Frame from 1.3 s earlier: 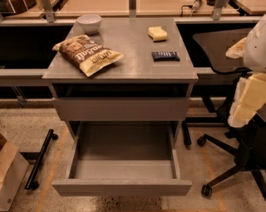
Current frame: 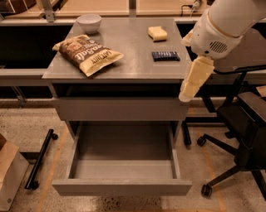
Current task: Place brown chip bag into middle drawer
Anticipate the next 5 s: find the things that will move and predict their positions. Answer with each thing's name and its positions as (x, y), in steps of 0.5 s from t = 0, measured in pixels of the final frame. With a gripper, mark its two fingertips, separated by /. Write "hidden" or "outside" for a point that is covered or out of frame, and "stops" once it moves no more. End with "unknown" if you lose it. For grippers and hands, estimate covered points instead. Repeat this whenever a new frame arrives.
robot gripper: (184, 100)/(182, 96) (173, 93)/(171, 89) (162, 86)/(160, 82) (143, 73)/(141, 70) (124, 60)/(122, 57) (120, 61)/(118, 59) (109, 62)/(107, 59) (96, 64)/(94, 61) (84, 70)/(82, 66) stops

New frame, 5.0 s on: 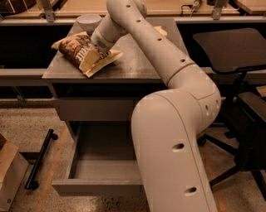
brown chip bag: (86, 54) (85, 52) (87, 54) (100, 64) (111, 82) (115, 104) (115, 117) (117, 129) (116, 142) (115, 156) (117, 163)
robot gripper: (83, 70)/(81, 66) (86, 67)/(85, 64) (93, 68)/(92, 65) (105, 77)/(104, 75) (114, 93)/(113, 90) (116, 112)/(116, 110) (113, 121)/(113, 119) (113, 128)/(112, 125) (112, 141)/(111, 139) (111, 155)/(110, 153) (111, 162)/(110, 160)

